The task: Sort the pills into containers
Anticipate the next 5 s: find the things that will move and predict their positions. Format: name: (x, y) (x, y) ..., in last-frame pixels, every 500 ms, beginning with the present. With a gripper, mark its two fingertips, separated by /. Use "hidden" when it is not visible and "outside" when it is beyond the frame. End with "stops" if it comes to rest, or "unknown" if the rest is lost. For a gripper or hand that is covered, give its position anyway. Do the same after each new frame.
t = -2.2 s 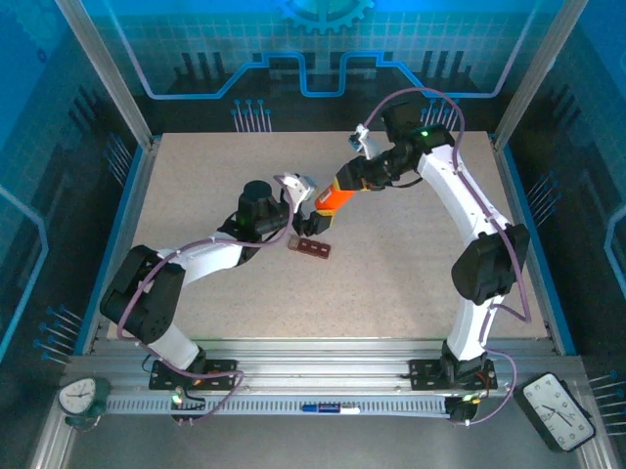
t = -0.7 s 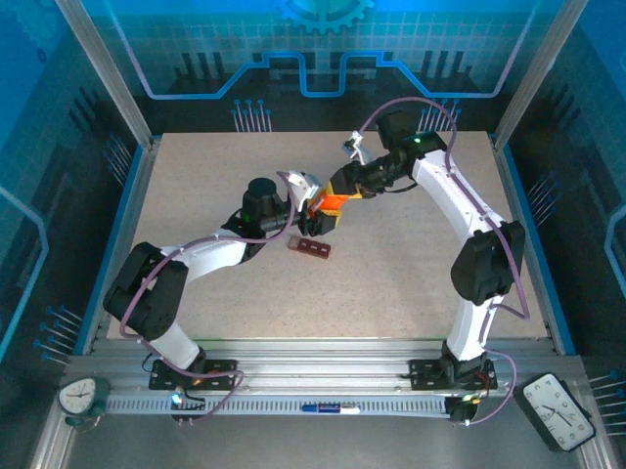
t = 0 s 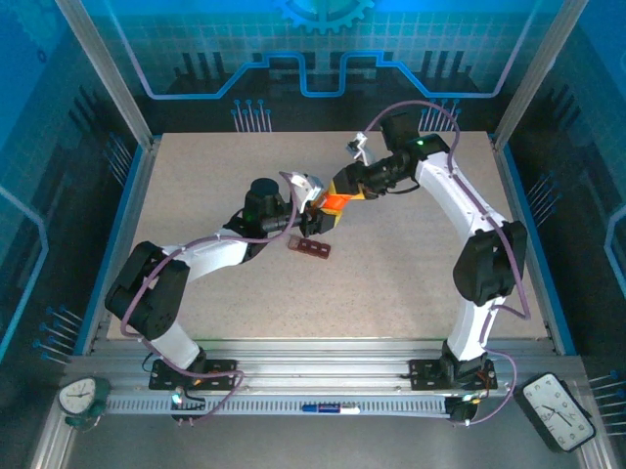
orange pill bottle: (332, 200) (331, 193) (331, 190) (330, 191) (330, 190) (328, 184) stops
orange bottle cap: (345, 188) (341, 180) (340, 176) (340, 177) (338, 176) (336, 170) stops
robot's left gripper: (330, 200)/(338, 213) (327, 196)/(336, 208) (327, 192)/(337, 204) (327, 193)/(337, 205) (327, 191)/(336, 203) (326, 187)/(335, 197) (318, 182)/(329, 194) (322, 182)/(334, 194) stops
robot's right gripper: (331, 193)/(342, 196) (359, 177)/(373, 187) (344, 167)/(361, 178) (330, 169)/(345, 177) (331, 172)/(340, 175) (336, 164)/(344, 166) (338, 156)/(357, 167) (326, 165)/(343, 174) (326, 167)/(341, 175) (328, 166)/(341, 173) (330, 167)/(337, 169)

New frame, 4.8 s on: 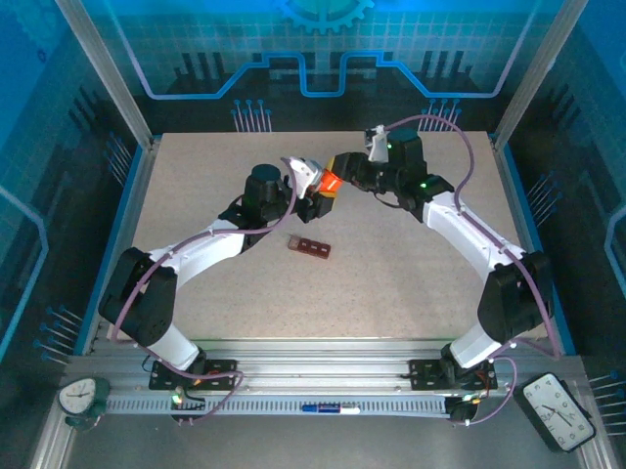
robot's right gripper: (330, 166)/(339, 171) (329, 165)/(339, 165) (339, 153)/(357, 163) (328, 165)/(343, 172) (329, 165)/(337, 166) (343, 151)/(358, 158) (332, 157)/(349, 167) (329, 164)/(338, 169) (337, 160)/(351, 162) (339, 157)/(356, 170) (332, 167)/(342, 174)

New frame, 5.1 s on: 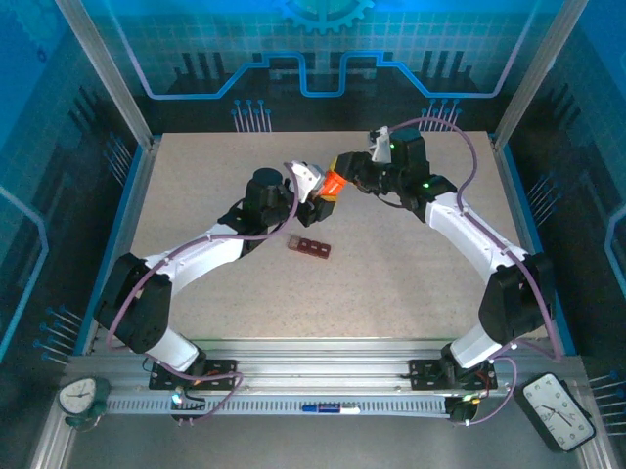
robot's right gripper: (333, 167)/(341, 173) (328, 164)/(339, 162) (344, 152)/(361, 162) (332, 162)/(349, 172) (328, 168)/(338, 173) (333, 158)/(348, 161) (338, 158)/(356, 171) (329, 167)/(339, 174) (326, 167)/(337, 167) (339, 152)/(357, 162) (327, 163)/(345, 173)

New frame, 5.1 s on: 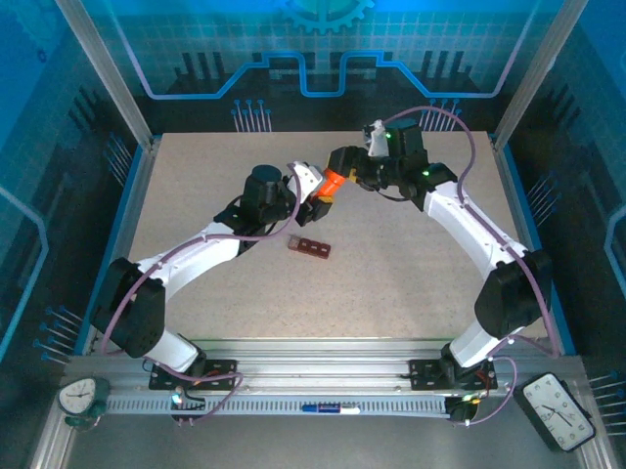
robot's right gripper: (327, 164)/(343, 173) (327, 168)/(336, 171) (338, 162)/(352, 165) (341, 159)/(357, 170) (334, 166)/(347, 175) (336, 170)/(345, 176) (338, 170)/(342, 168) (338, 164)/(350, 164) (344, 156)/(360, 169) (332, 167)/(348, 178) (334, 167)/(342, 171)

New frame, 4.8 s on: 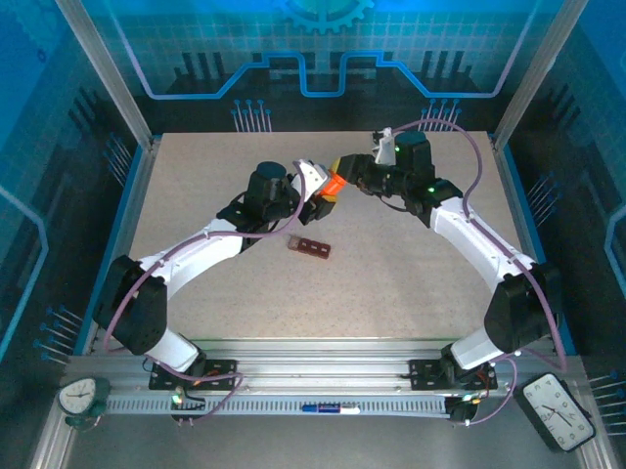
orange pill bottle: (333, 186) (332, 185) (331, 184) (332, 184) (328, 187) (316, 180) (312, 178) (306, 177) (295, 187) (282, 196) (270, 198)
orange bottle cap: (342, 173) (341, 171) (341, 169) (352, 158) (372, 172) (387, 216) (378, 234) (377, 239) stops
robot's left gripper: (323, 184)/(334, 198) (326, 182)/(336, 195) (328, 186)/(337, 199) (328, 188)/(337, 200) (324, 190)/(333, 202) (310, 183)/(322, 193) (305, 180)/(318, 189) (299, 180)/(313, 190) (289, 191)/(304, 199) (273, 210)/(288, 216) (262, 206)/(278, 211)
robot's right gripper: (334, 168)/(343, 174) (336, 166)/(342, 165) (338, 169)/(342, 166) (349, 159)/(356, 158) (368, 169)/(378, 170) (385, 214)/(399, 216) (381, 233)/(395, 236) (367, 233)/(391, 238) (350, 222)/(375, 223) (315, 233)/(336, 223) (304, 236)/(324, 225)

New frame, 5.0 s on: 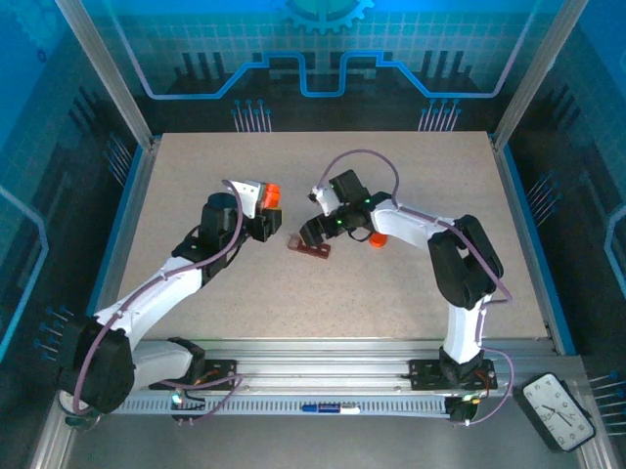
orange pill bottle: (270, 198) (273, 215) (275, 231) (279, 241) (283, 248) (286, 254) (287, 254) (290, 249) (291, 240) (294, 234) (287, 226)
brown pill organizer: (309, 247) (309, 247) (309, 247) (309, 247) (309, 247) (309, 247) (309, 247) (309, 247) (309, 247) (309, 247) (311, 216)
robot's left gripper: (262, 206)/(278, 211) (262, 213)/(277, 217) (266, 238)/(281, 242) (274, 257)/(288, 262) (276, 260)/(290, 264) (278, 263)/(292, 267) (279, 262)/(293, 266) (282, 258)/(296, 262) (284, 249)/(297, 253) (287, 242)/(300, 245) (283, 232)/(296, 237)
robot's right gripper: (304, 236)/(323, 225) (302, 241)/(321, 229) (320, 244)/(340, 237) (319, 242)/(339, 236) (318, 242)/(338, 236) (316, 244)/(336, 238) stops

